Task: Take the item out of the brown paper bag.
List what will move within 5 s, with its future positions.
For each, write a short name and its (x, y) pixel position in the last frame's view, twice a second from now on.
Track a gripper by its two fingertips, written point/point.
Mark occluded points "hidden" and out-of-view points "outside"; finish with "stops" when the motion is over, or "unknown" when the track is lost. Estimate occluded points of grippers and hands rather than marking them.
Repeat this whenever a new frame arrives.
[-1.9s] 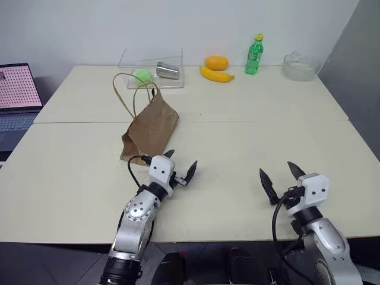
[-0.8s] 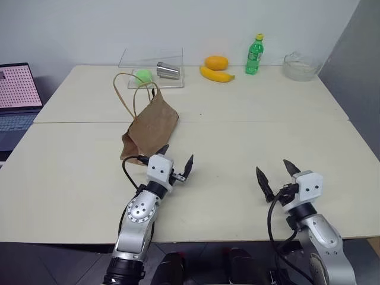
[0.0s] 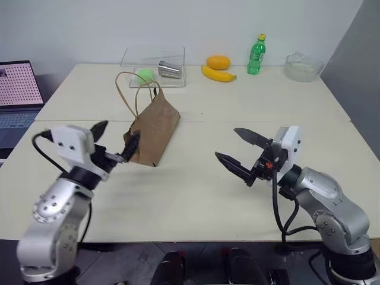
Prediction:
brown paper bag: (150, 128) (150, 128) (149, 129) (149, 128) (152, 123) (173, 124) (194, 125) (210, 126) (208, 123) stops
left gripper: (107, 121)/(139, 131) (112, 107)/(135, 115) (126, 109)/(143, 115) (141, 112)/(147, 115) (148, 107)/(151, 110) (172, 106)/(174, 113) (196, 105)/(197, 116) (214, 101)/(214, 119) (190, 93)/(194, 106) (177, 151)/(179, 153) (182, 145)/(184, 148)
right gripper: (215, 153)/(233, 129) (206, 171)/(215, 137) (207, 172)/(215, 137) (208, 173)/(215, 138) (210, 172)/(218, 137) (215, 168)/(230, 138) (221, 164)/(243, 140) (224, 160)/(252, 140) (220, 159)/(248, 137) (218, 159)/(244, 135) (219, 159)/(245, 135)

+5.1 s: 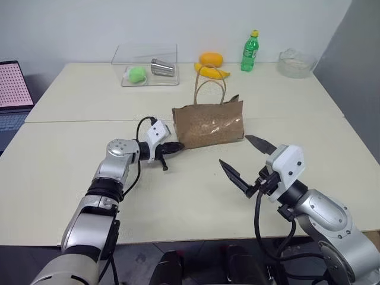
brown paper bag: (208, 122) (207, 121) (207, 121) (207, 122) (208, 123) (207, 134) (210, 158) (213, 157) (212, 157) (213, 156) (213, 151)
left gripper: (183, 144)/(185, 147) (181, 141)/(182, 142) (183, 147)/(183, 149) (177, 149)/(184, 159) (174, 149)/(188, 168) (166, 157)/(184, 183) (161, 164)/(173, 193) (183, 161)/(188, 193) (202, 166)/(202, 196) (215, 173)/(212, 196) (228, 166)/(225, 176)
right gripper: (219, 159)/(245, 135) (219, 160)/(245, 136) (220, 160)/(245, 136) (221, 140)/(238, 123) (224, 118)/(232, 109) (223, 122)/(224, 120) (220, 165)/(222, 155) (224, 190)/(230, 167) (229, 209)/(240, 185) (231, 215)/(244, 191) (224, 215)/(237, 192)

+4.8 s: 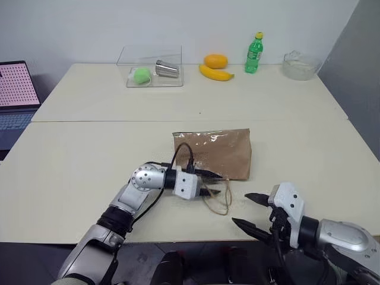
brown paper bag: (213, 156) (214, 144) (216, 143) (218, 142) (217, 139) (217, 139) (217, 143) (217, 145) (217, 145) (216, 145) (214, 142)
left gripper: (223, 178)/(221, 191) (235, 150)/(232, 154) (233, 130)/(231, 133) (231, 110)/(230, 113) (230, 86)/(230, 88) (234, 102)/(234, 104) (236, 116)/(236, 119) (234, 111)/(234, 114) (233, 103)/(233, 106) (233, 99)/(233, 102) (232, 99)/(232, 101)
right gripper: (232, 219)/(244, 195) (213, 211)/(226, 186) (216, 204)/(224, 190) (219, 198)/(222, 193) (220, 197)/(223, 194) (227, 202)/(232, 189) (226, 188)/(233, 169) (214, 163)/(223, 145) (211, 156)/(220, 137) (212, 156)/(219, 137) (212, 152)/(217, 137)

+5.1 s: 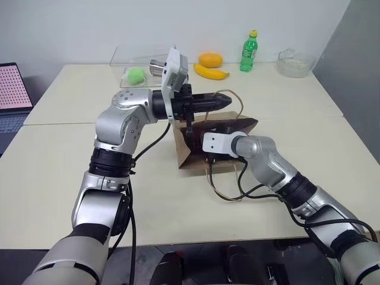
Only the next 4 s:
brown paper bag: (214, 141) (210, 151) (223, 149) (218, 150) (216, 152) (219, 152) (216, 151) stops
red ketchup bottle: (210, 142) (208, 148) (216, 143) (209, 142) (206, 146) (256, 56) (282, 112) (284, 140) (284, 143)
left gripper: (232, 99)/(232, 102) (228, 98)/(228, 100) (229, 90)/(229, 92) (231, 90)/(231, 92) (228, 90)/(228, 92) (227, 92)/(227, 94) (229, 92)/(229, 94) (226, 93)/(226, 95) (215, 88)/(218, 96)
right gripper: (212, 151)/(217, 136) (213, 156)/(216, 141) (223, 155)/(227, 137) (217, 158)/(219, 137) (213, 164)/(217, 135) (244, 91)/(263, 61) (281, 130)/(291, 111) (285, 154)/(294, 131) (257, 157)/(279, 133)

